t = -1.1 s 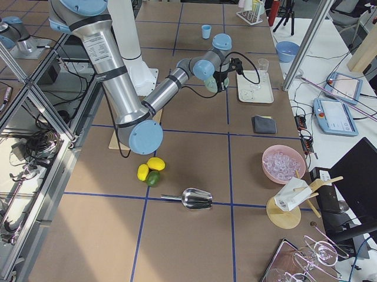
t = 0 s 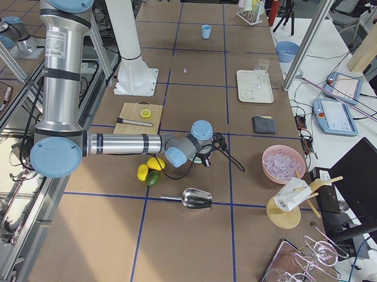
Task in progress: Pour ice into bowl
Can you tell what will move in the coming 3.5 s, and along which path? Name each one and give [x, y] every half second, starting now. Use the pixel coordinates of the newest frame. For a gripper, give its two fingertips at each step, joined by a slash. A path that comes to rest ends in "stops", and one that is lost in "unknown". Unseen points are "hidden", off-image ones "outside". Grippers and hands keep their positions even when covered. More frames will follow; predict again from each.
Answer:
robot's right gripper: [203, 163]/[204, 164] [202, 162]/[205, 167] [214, 161]/[220, 176] [216, 170]/[220, 189] [201, 182]/[201, 203] stops

